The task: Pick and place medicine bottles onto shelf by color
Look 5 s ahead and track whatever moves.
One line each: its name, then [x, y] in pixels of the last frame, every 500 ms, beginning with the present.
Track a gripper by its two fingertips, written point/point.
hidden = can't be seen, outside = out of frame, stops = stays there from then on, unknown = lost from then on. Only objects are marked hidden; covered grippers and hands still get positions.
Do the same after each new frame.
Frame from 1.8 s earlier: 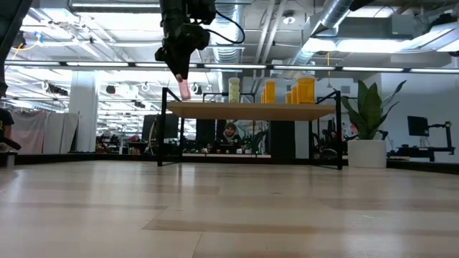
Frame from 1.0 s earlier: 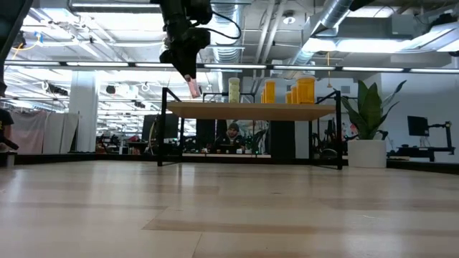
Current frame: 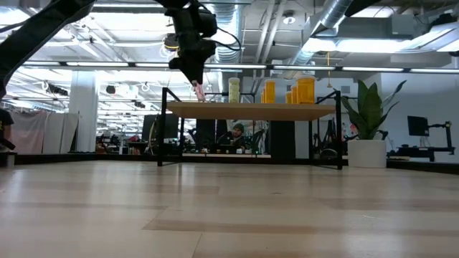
robot's left gripper: [195, 86]/[199, 84] [190, 93]/[194, 92] [192, 93]/[195, 92] [190, 93]/[194, 92] [190, 93]/[193, 92] [188, 93]/[192, 92] [188, 94]/[193, 91] [191, 93]/[196, 91] [183, 70]/[187, 68] [174, 78]/[174, 76] [179, 94]/[179, 94]

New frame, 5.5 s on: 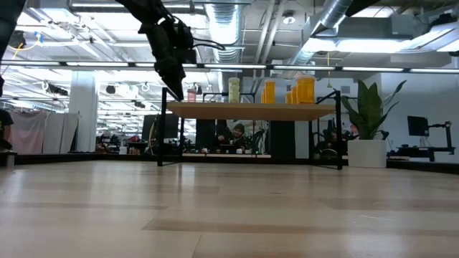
small pink bottle: [191, 95] [193, 95] [198, 95] [198, 95] [198, 95] [200, 96] [202, 96] [202, 96] [204, 96] stops
robot's left gripper: [181, 99]/[181, 99] [187, 99]/[187, 99] [190, 97]/[190, 97] [184, 98]/[184, 98] [189, 97]/[189, 97] [193, 96]/[193, 96] [196, 101]/[196, 101] [194, 101]/[194, 101] [198, 100]/[198, 100] [195, 101]/[195, 101] [183, 48]/[183, 48]
robot's right gripper: outside/[347, 17] [337, 2]/[345, 19] [337, 2]/[345, 20] [337, 2]/[344, 19] [337, 1]/[344, 19] [337, 1]/[344, 19] [336, 2]/[344, 20] [335, 5]/[343, 21] [335, 6]/[343, 23] [336, 5]/[343, 22] outside/[347, 10]

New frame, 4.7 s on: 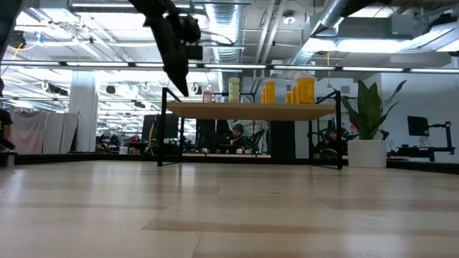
robot's left gripper: [187, 96]/[187, 96] [167, 9]/[167, 9] outside outside outside outside outside outside stops
robot's right gripper: outside/[342, 18] outside/[344, 2] outside outside outside outside outside outside outside outside outside

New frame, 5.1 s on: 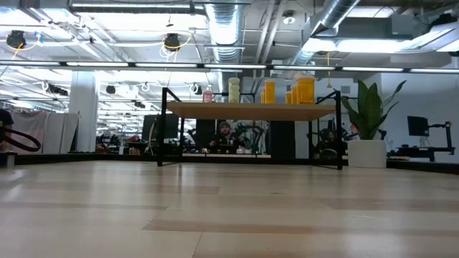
pink pill bottle: hidden hidden hidden [237, 32] [223, 58] [218, 66] [218, 62] [219, 58] [219, 50] stops
robot's left gripper: outside outside outside outside [186, 12]/[186, 12] [183, 20]/[183, 20] [179, 27]/[179, 27] [178, 55]/[179, 54] [209, 57]/[212, 45] [220, 57]/[222, 47] [218, 57]/[219, 53]
robot's right gripper: outside [432, 37]/[435, 47] [297, 18]/[298, 25] [248, 28]/[245, 25] [228, 64]/[221, 58] [230, 67]/[223, 61] [228, 60]/[220, 54] [229, 59]/[221, 54] [231, 48]/[223, 41] stops

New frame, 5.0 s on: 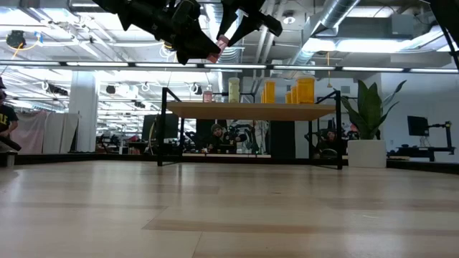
pink pill bottle: [217, 49] [218, 50] [217, 50] [212, 48] [208, 53] [205, 80] [204, 91] stops
robot's left gripper: [218, 57]/[219, 53] [219, 56]/[219, 53] [216, 60]/[218, 58] [217, 52]/[220, 49] [209, 58]/[214, 57] [203, 84]/[209, 84] [201, 98]/[207, 97] [199, 98]/[210, 98] [201, 86]/[215, 87] [184, 41]/[204, 41] [173, 21]/[186, 7]
robot's right gripper: [230, 47]/[221, 40] [230, 47]/[221, 40] [231, 42]/[217, 30] [284, 9]/[274, 13] [299, 17]/[288, 23] [293, 17]/[283, 22] [292, 14]/[282, 19] [293, 14]/[282, 19] [292, 14]/[282, 19] [292, 13]/[282, 19] outside/[249, 8]

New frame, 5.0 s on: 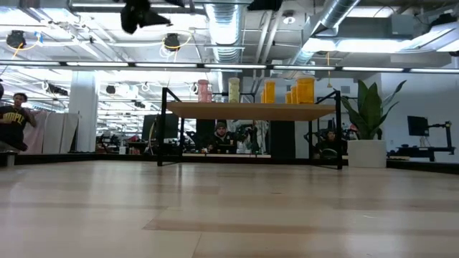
robot's left gripper: [173, 21]/[186, 7] [159, 13]/outside [158, 12]/outside [160, 20]/[169, 3] [157, 20]/[166, 4] [160, 20]/[168, 3] [161, 27]/[169, 10] stops
robot's right gripper: outside/[249, 8] [227, 17]/[228, 34] [220, 9]/[223, 27] [212, 21]/[214, 40] [204, 36]/[209, 52] [197, 40]/[203, 53] [198, 61]/[204, 71] [197, 64]/[203, 71] [203, 35]/[207, 44] [209, 40]/[212, 50] [218, 24]/[225, 37]

